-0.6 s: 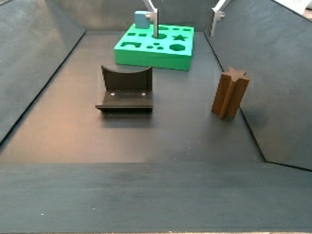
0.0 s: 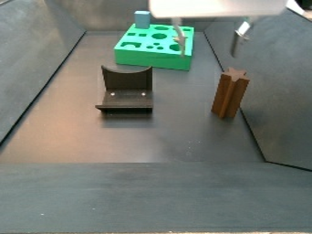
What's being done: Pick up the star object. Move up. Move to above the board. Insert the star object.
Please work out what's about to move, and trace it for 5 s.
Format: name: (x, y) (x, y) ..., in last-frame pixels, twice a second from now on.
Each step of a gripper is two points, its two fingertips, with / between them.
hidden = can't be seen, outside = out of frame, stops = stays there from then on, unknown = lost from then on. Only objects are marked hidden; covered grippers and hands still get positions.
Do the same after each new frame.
brown star peg: (231, 93) (230, 93) (230, 93) (230, 92) (231, 89) (233, 79) (243, 64) (253, 40) (237, 17) (213, 4) hidden
gripper: (187, 57)/(231, 56) (212, 72)/(254, 70) (211, 92)/(250, 90) (224, 91)/(241, 91) (223, 88)/(241, 88) (224, 78)/(242, 78) (235, 63)/(256, 63) (251, 38)/(276, 38) (227, 2)/(249, 2) outside outside

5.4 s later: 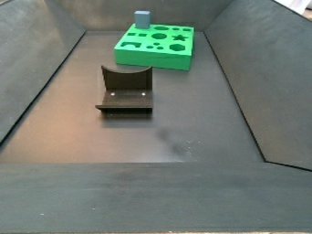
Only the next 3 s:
brown star peg: hidden hidden (176, 1) (178, 5) (178, 12) (179, 18) (180, 22)
gripper: outside outside outside outside (171, 5)/(184, 5) (173, 16)/(185, 16) (174, 18)/(186, 18)

